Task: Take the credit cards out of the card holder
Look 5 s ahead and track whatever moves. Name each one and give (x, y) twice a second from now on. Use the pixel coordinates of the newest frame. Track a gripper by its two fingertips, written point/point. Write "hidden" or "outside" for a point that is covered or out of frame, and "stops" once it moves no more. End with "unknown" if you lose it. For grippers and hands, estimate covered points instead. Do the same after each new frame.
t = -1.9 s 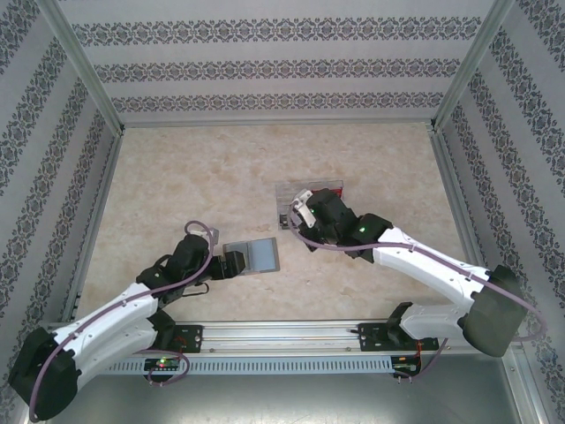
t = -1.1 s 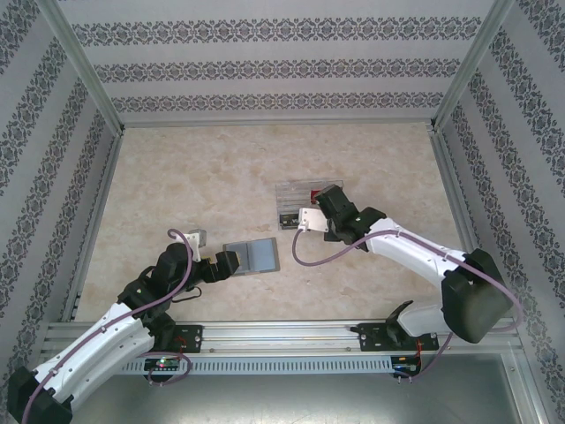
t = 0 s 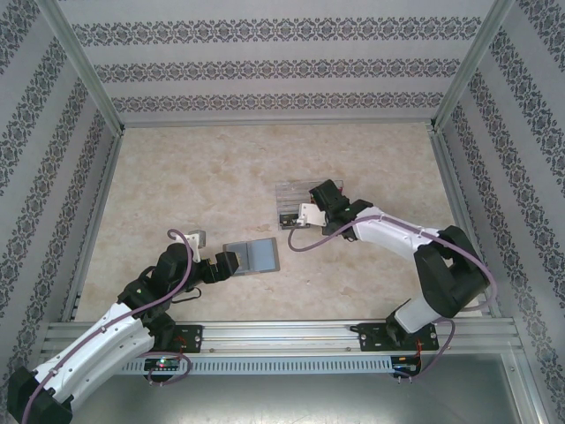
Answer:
robot's left gripper: (210, 256)/(233, 248) (210, 256)/(233, 249) (213, 260)/(233, 253) (220, 263)/(237, 254) (225, 259)/(243, 249) (227, 259)/(245, 250) (223, 257)/(242, 248) (225, 261)/(244, 252) (230, 260)/(249, 252) (228, 255)/(247, 247) (225, 256)/(245, 247)
robot's right gripper: (330, 215)/(331, 206) (325, 199)/(330, 189) (298, 222)/(304, 219) (278, 254)/(279, 254) (272, 256)/(273, 256) (269, 257)/(271, 257) stops

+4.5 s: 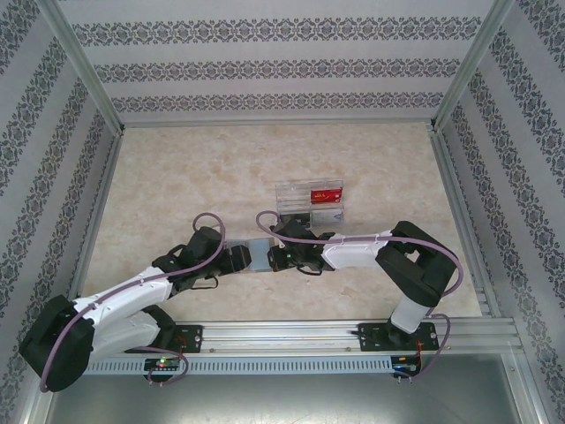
robot's left gripper: (228, 256)/(247, 247) (225, 256)/(245, 247) (225, 258)/(245, 249) (230, 256)/(251, 248) (235, 255)/(256, 246) (225, 254)/(247, 245) (224, 258)/(246, 249) (231, 256)/(254, 248) (230, 254)/(255, 245) (228, 251)/(242, 247) (224, 254)/(226, 253)
robot's right gripper: (268, 257)/(270, 256) (267, 257)/(269, 256) (265, 258)/(267, 258) (265, 258)/(267, 258) (265, 258)/(267, 258) (265, 258)/(267, 258) (265, 258)/(267, 258) (265, 258)/(267, 258) (263, 259)/(268, 258) (259, 251)/(264, 250) (243, 253)/(247, 253)

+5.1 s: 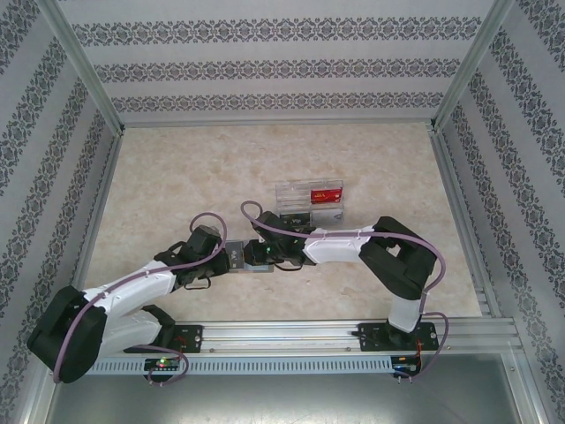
black VIP card: (234, 255) (235, 255) (234, 255) (237, 254) (240, 254) (242, 254) (245, 253) (260, 250) hidden hidden hidden
robot's left gripper: (224, 255)/(226, 254) (225, 256)/(227, 255) (225, 256)/(227, 255) (225, 256)/(227, 255) (225, 256)/(227, 255) (225, 256)/(227, 255) (225, 256)/(227, 255) (225, 256)/(227, 255) (212, 253)/(238, 244) (209, 249)/(232, 242) (207, 250)/(231, 243)
robot's right gripper: (243, 254)/(247, 254) (239, 257)/(244, 257) (241, 257)/(241, 257) (244, 256)/(244, 256) (244, 256)/(249, 257) (241, 256)/(244, 256) (247, 254)/(248, 254) (259, 251)/(260, 251) (277, 226)/(277, 226) (298, 218)/(298, 217) (299, 217)/(299, 217)

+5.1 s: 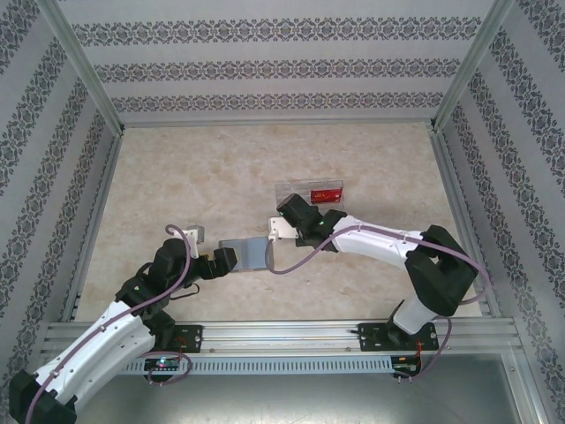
robot's left gripper: (207, 251)/(231, 244) (207, 251)/(230, 244) (206, 251)/(230, 244) (206, 251)/(230, 244) (206, 252)/(230, 244) (205, 253)/(230, 245) (212, 259)/(234, 252) (220, 255)/(241, 247) (221, 257)/(242, 249) (222, 255)/(243, 247) (226, 255)/(246, 246)
robot's right gripper: (299, 218)/(299, 217) (298, 217)/(298, 216) (297, 215)/(297, 214) (298, 219)/(299, 210) (301, 206)/(303, 196) (295, 197)/(303, 188) (275, 237)/(279, 235) (269, 251)/(270, 250) stops

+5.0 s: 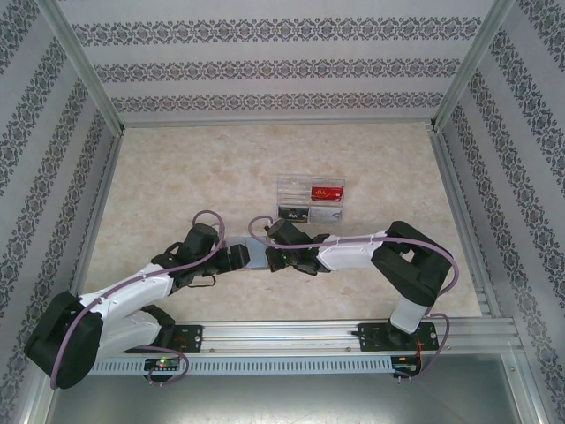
robot's left gripper: (226, 254)/(246, 246) (226, 254)/(249, 245) (223, 250)/(246, 241) (221, 247)/(230, 244) (224, 252)/(228, 250) stops
robot's right gripper: (267, 253)/(268, 253) (266, 253)/(268, 253) (263, 247)/(269, 245) (242, 246)/(247, 245) (239, 250)/(244, 250) (237, 250)/(238, 251) (241, 250)/(242, 250) stops

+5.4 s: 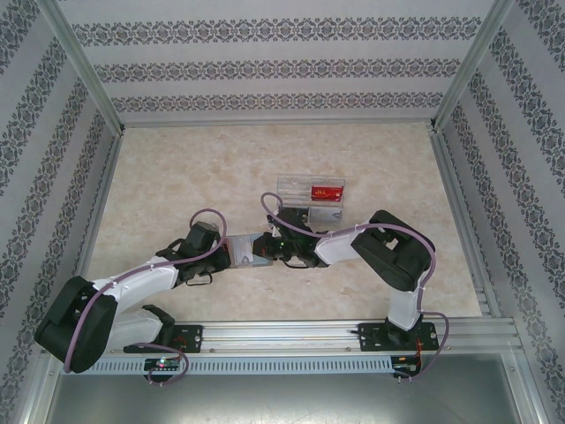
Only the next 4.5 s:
white credit card: (245, 250) (241, 249) (245, 249) (254, 247) (269, 234) (282, 217) hidden hidden hidden hidden
robot's left gripper: (227, 251)/(227, 251) (227, 251)/(227, 251) (227, 251)/(227, 251) (227, 251)/(227, 251) (226, 251)/(227, 251) (216, 246)/(240, 237) (214, 242)/(236, 235) (211, 245)/(233, 238) stops
robot's right gripper: (250, 246)/(251, 247) (244, 244)/(247, 245) (246, 246)/(246, 246) (256, 244)/(256, 244) (271, 233)/(272, 233) (297, 208)/(298, 208) (314, 222)/(315, 222) (325, 219)/(325, 219) (324, 211)/(324, 211) (324, 214)/(325, 208)

